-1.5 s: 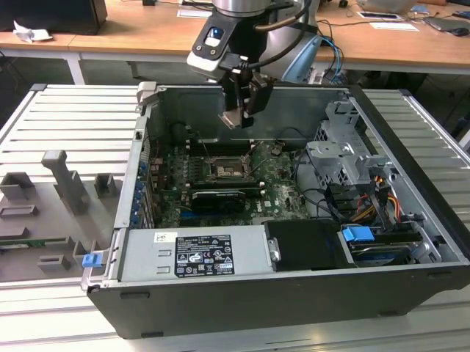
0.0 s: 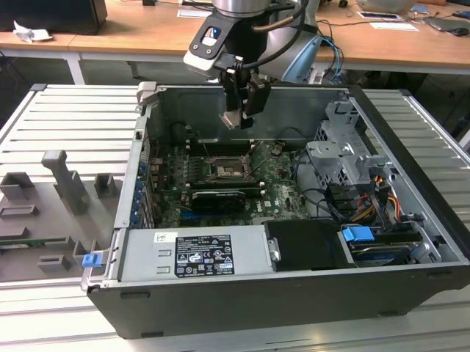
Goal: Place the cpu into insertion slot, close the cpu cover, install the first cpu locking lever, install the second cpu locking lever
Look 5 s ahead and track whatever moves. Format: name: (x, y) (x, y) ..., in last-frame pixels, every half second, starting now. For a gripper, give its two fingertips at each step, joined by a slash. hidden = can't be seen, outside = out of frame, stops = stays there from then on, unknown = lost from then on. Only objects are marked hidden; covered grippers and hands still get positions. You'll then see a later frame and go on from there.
silver square CPU: (236, 118) (237, 119) (237, 120) (237, 121) (237, 123) (237, 124) (237, 125) (237, 125) stops
gripper: (245, 130)/(234, 115) (245, 130)/(234, 115) (244, 131)/(235, 116) (244, 133)/(236, 117) (243, 135)/(237, 119) (243, 136)/(237, 120) (243, 137)/(237, 121) stops

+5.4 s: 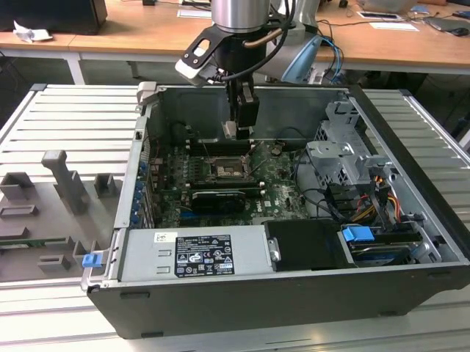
silver square CPU: (237, 129) (237, 130) (237, 132) (237, 135) (236, 138) (236, 140) (235, 143) (235, 145) (234, 146) stops
gripper: (243, 141)/(237, 125) (243, 142)/(237, 127) (242, 143)/(237, 128) (242, 144)/(237, 129) (241, 147)/(236, 132) (240, 152)/(236, 136) (240, 155)/(235, 139) (240, 156)/(235, 141) (240, 158)/(235, 142) (239, 159)/(235, 143) (238, 161)/(234, 146)

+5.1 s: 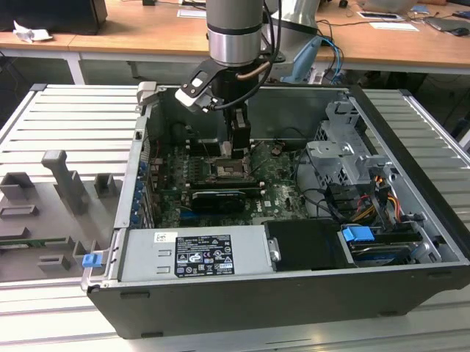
silver square CPU: (234, 150) (233, 154) (232, 158) (231, 161) (230, 164) (229, 166) stops
gripper: (238, 161)/(234, 146) (236, 165)/(233, 150) (235, 169)/(231, 154) (234, 173)/(231, 158) (234, 175)/(231, 160) (232, 178)/(230, 163) stops

